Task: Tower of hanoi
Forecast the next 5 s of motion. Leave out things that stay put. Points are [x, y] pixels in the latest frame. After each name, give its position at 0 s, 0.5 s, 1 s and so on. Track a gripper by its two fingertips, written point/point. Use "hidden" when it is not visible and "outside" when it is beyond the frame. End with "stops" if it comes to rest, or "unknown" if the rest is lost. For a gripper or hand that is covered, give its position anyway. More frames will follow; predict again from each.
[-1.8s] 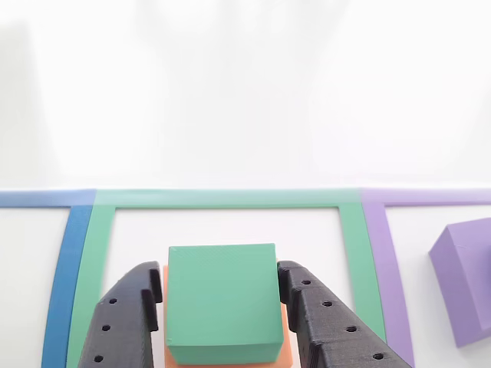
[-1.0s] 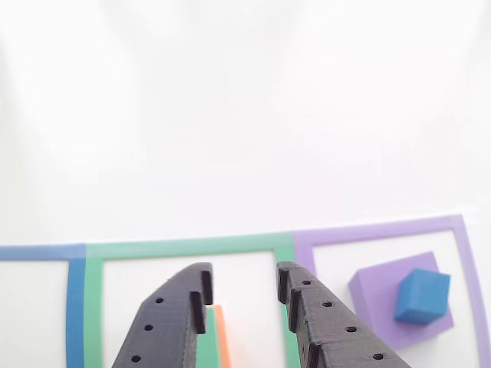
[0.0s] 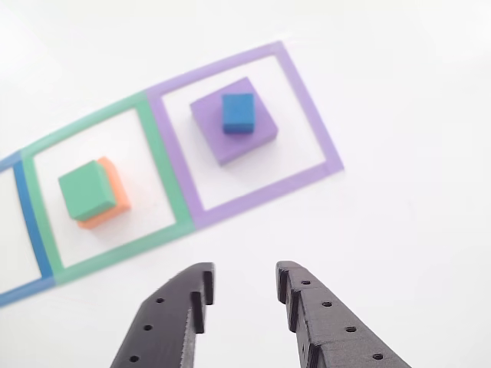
small blue cube: [239, 113] [218, 199] [195, 289] [196, 285] [212, 270] [240, 273] stops
large purple block: [234, 121] [214, 213] [194, 307] [196, 305] [209, 296] [220, 297] [242, 331] [276, 233] [315, 162] [359, 133] [430, 230]
black robot gripper: [208, 265]/[282, 264] [118, 267]/[282, 264] [71, 272]/[282, 264] [71, 272]/[282, 264] [112, 267]/[282, 264] [192, 265]/[288, 264] stops

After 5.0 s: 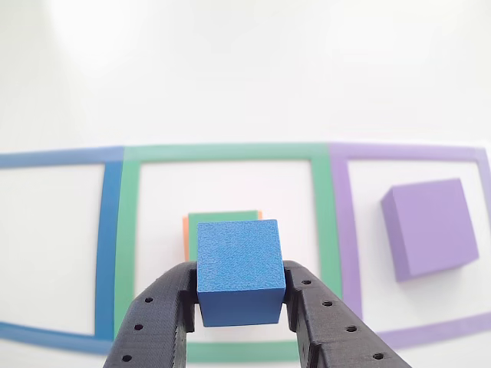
small blue cube: [240, 273] [240, 273] [240, 273] [240, 275] [237, 289] [210, 289] [147, 244] [84, 199] hidden hidden hidden
large purple block: [430, 230] [452, 251] [475, 272] [479, 284] [468, 299] [422, 285] [322, 215] [221, 146] [183, 167] [161, 212] [139, 256]
black robot gripper: [192, 265]/[288, 264] [192, 265]/[288, 264] [192, 265]/[288, 264] [186, 264]/[286, 264] [148, 265]/[284, 264] [122, 267]/[282, 264] [164, 266]/[282, 264] [206, 265]/[282, 264] [157, 272]/[282, 264] [87, 280]/[282, 264] [16, 289]/[282, 264]

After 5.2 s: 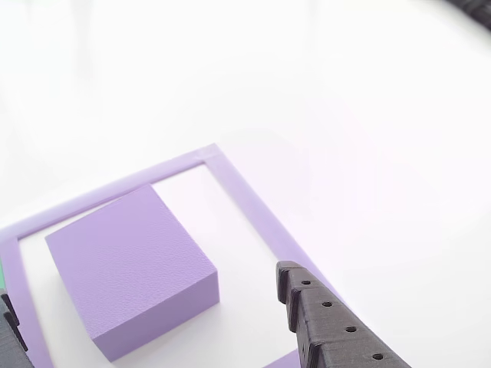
small blue cube: hidden hidden hidden hidden hidden hidden hidden hidden [295, 216] [381, 234] [473, 291]
large purple block: [133, 272] [134, 284] [157, 292] [178, 287] [194, 274] [195, 272] stops
black robot gripper: [2, 291]/[282, 264] [2, 291]/[282, 264] [13, 287]/[282, 264] [49, 278]/[283, 264] [97, 268]/[283, 264] stops

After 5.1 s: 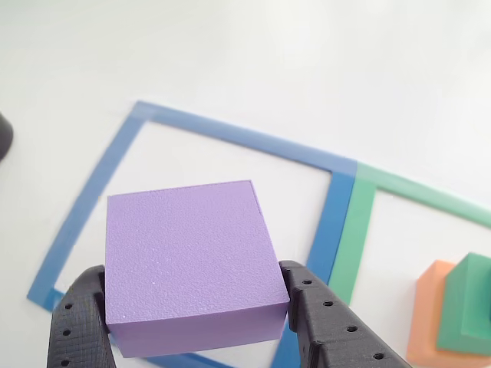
small blue cube: [489, 303] hidden hidden hidden [414, 333] [324, 241] [213, 160] [198, 169] [180, 262] [190, 300] [200, 297]
large purple block: [196, 270] [196, 270] [196, 268] [191, 273] [173, 282] [134, 222] [77, 184] [44, 199] [0, 291] [0, 326] [0, 322]
black robot gripper: [101, 268]/[285, 264] [101, 268]/[285, 264] [95, 268]/[284, 264] [93, 271]/[282, 264] [182, 267]/[282, 264] [230, 266]/[282, 264] [239, 267]/[282, 264] [114, 266]/[282, 264] [77, 271]/[282, 264] stops

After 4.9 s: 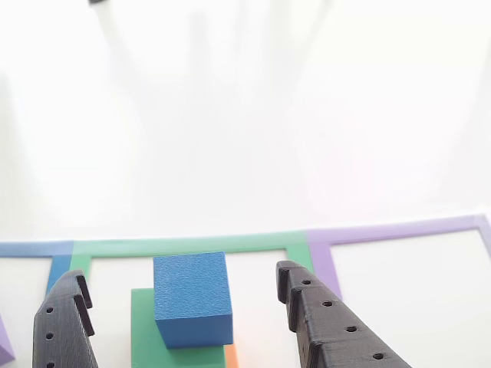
small blue cube: [193, 300] [228, 285] [241, 276] stops
large purple block: [0, 324] [0, 311] [0, 305] [26, 313] [62, 292] [137, 180] [186, 171] [226, 178] [228, 252] [231, 293] [231, 319]
black robot gripper: [77, 271]/[282, 264] [90, 269]/[282, 264] [193, 265]/[287, 264] stops

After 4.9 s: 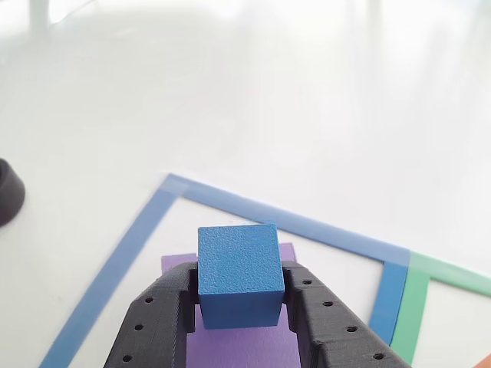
small blue cube: [241, 276] [224, 283] [207, 289] [189, 296] [157, 192] [103, 129] [42, 160] [11, 207] hidden hidden hidden
large purple block: [234, 320] [221, 315] [208, 310] [196, 304] [163, 197] [111, 134] [54, 164] [22, 225] [11, 260] [0, 296] [0, 301]
black robot gripper: [193, 265]/[287, 264] [175, 265]/[285, 264] [158, 265]/[284, 264] [141, 265]/[282, 264] [203, 266]/[282, 264] [234, 266]/[282, 264] [184, 266]/[282, 264] [110, 267]/[282, 264] [82, 271]/[282, 264] [55, 275]/[282, 264] [55, 275]/[282, 264]

